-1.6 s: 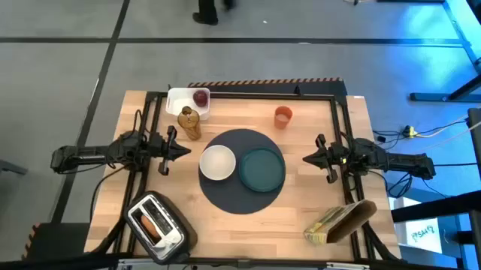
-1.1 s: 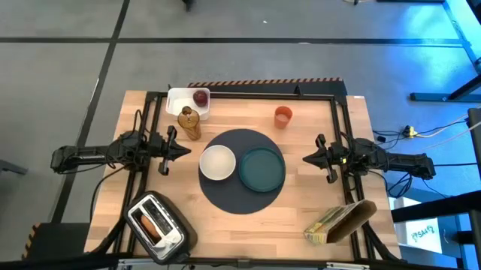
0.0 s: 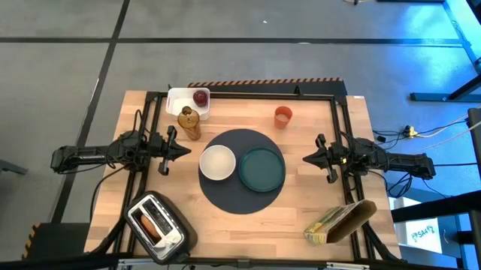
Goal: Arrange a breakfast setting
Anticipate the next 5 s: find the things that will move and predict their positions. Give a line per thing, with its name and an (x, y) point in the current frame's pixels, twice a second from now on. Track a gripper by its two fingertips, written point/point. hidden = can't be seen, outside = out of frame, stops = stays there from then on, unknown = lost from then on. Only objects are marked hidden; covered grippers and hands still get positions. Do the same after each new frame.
robot's left gripper: (191, 152)/(191, 152) (191, 152)/(191, 152) (187, 147)/(187, 147) (192, 137)/(192, 137) (247, 146)/(247, 147) (283, 167)/(282, 180) (287, 172)/(287, 184) (288, 168)/(288, 181) (288, 166)/(288, 178) (288, 168)/(288, 180) (287, 171)/(287, 184)
robot's right gripper: (303, 160)/(303, 160) (302, 142)/(302, 142) (320, 117)/(320, 117) (319, 123)/(318, 122) (330, 156)/(325, 144) (361, 171)/(352, 159) (345, 175)/(340, 165) (332, 207)/(322, 193) (364, 216)/(357, 199) (360, 214)/(354, 197) (360, 204)/(360, 203)

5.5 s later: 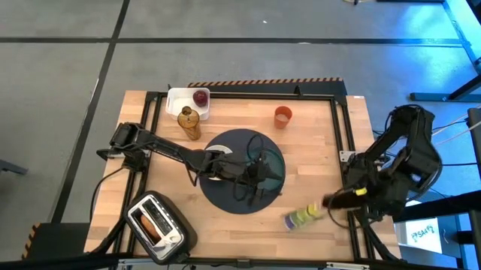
yellow panda cereal box: (325, 211) (311, 175) (310, 161) (311, 152) (312, 150) (311, 151) (310, 154) (291, 157) (233, 152) (197, 145) (189, 146)
robot's left gripper: (282, 183)/(280, 197) (267, 190)/(263, 211) (264, 165)/(263, 188) (264, 150)/(266, 174) (256, 137)/(258, 162) (270, 134)/(270, 158) (275, 145)/(271, 165) (255, 144)/(252, 157) (203, 138)/(200, 150) (164, 137)/(161, 148) (166, 132)/(162, 142)
robot's right gripper: (351, 197)/(351, 197) (341, 175)/(341, 175) (339, 169)/(339, 169) (337, 168)/(337, 168) (336, 168)/(336, 168) (336, 170)/(336, 170) (334, 169)/(334, 169) (322, 169)/(323, 165) (321, 154)/(323, 147) (313, 144)/(317, 138) (305, 146)/(310, 140)

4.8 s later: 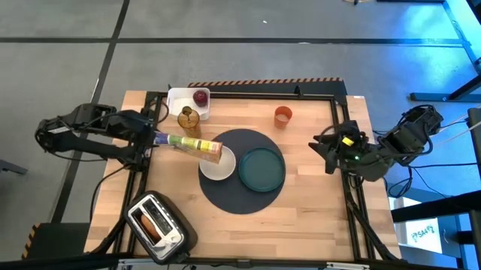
yellow panda cereal box: (188, 146) (191, 146) (190, 146) (189, 144) (186, 142) (180, 143) (175, 138) (170, 132) (166, 114) (166, 88) (185, 103)
robot's left gripper: (164, 135)/(160, 145) (170, 130)/(165, 139) (168, 129)/(162, 138) (168, 128)/(162, 137) (161, 127)/(155, 138) (157, 130)/(153, 141) (150, 129)/(147, 141) (143, 126)/(141, 138) (138, 116)/(138, 128) (133, 96)/(135, 110) (160, 101)/(161, 112)
robot's right gripper: (308, 143)/(313, 138) (303, 148)/(307, 143) (303, 147)/(308, 141) (303, 146)/(308, 141) (305, 146)/(310, 140) (304, 146)/(309, 141) (299, 146)/(303, 140) (295, 145)/(298, 137) (295, 139)/(297, 128) (276, 128)/(279, 114) (246, 98)/(256, 86)

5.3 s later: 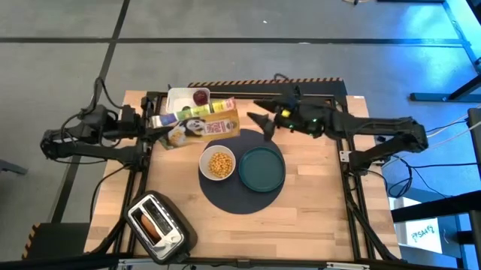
yellow panda cereal box: (198, 124) (185, 138) (183, 142) (184, 143) (184, 142) (184, 141) (184, 142) (186, 146) (189, 151) (196, 154) (210, 164)
robot's left gripper: (173, 119)/(173, 126) (165, 130)/(164, 137) (165, 135)/(163, 142) (164, 135)/(163, 143) (164, 134)/(162, 142) (164, 133)/(162, 141) (165, 135)/(163, 142) (166, 141)/(165, 150) (173, 147)/(172, 155) (177, 148)/(175, 159) (181, 152)/(178, 164)
robot's right gripper: (247, 111)/(254, 102) (269, 138)/(274, 131) (239, 154)/(244, 146) (224, 149)/(229, 140) (218, 145)/(222, 137) (214, 143)/(216, 140) (216, 142)/(216, 142) (215, 144)/(215, 144) (209, 148)/(209, 148) (213, 147)/(213, 147) (208, 151)/(208, 151)

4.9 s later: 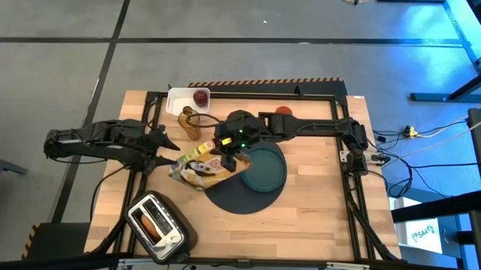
yellow panda cereal box: (208, 165) (216, 159) (212, 168) (212, 175) (212, 166) (211, 144) (222, 147) (230, 151) (239, 158) (268, 181) (308, 208)
robot's left gripper: (181, 151)/(178, 163) (188, 153)/(185, 165) (198, 160)/(196, 169) (195, 171)/(195, 172) (187, 154)/(187, 154) (188, 142)/(188, 142) (200, 146)/(200, 146) (207, 141)/(207, 141) (215, 156)/(215, 156) (222, 164)/(220, 172) (221, 154)/(221, 164)
robot's right gripper: (210, 152)/(210, 152) (207, 151)/(207, 151) (207, 157)/(207, 157) (208, 163)/(208, 162) (228, 146)/(228, 134) (257, 149)/(258, 136) (249, 156)/(249, 137) (253, 166)/(251, 148) (252, 159)/(251, 155) (276, 173)/(276, 173) (316, 199)/(316, 199)

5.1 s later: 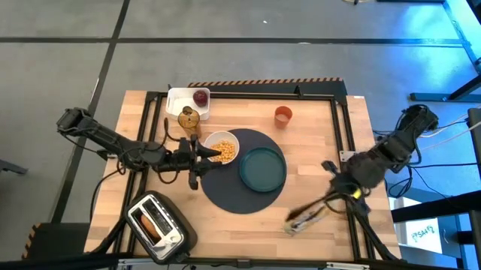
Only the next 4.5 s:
yellow panda cereal box: (316, 214) (325, 219) (326, 224) (328, 226) (330, 227) stops
robot's left gripper: (222, 154)/(223, 163) (235, 157)/(237, 165) (242, 152)/(243, 160) (242, 152)/(243, 160) (243, 148)/(246, 156) (229, 113)/(234, 120) (215, 105)/(219, 111) (182, 151)/(185, 157) (166, 214)/(161, 222) (158, 229)/(154, 237)
robot's right gripper: (323, 202)/(323, 202) (335, 215)/(335, 215) (345, 222)/(339, 216) (359, 216)/(346, 205) (337, 163)/(334, 150) (304, 137)/(309, 129) (266, 137)/(271, 133) (261, 135)/(267, 130) (263, 143)/(266, 135) (264, 147)/(267, 139)

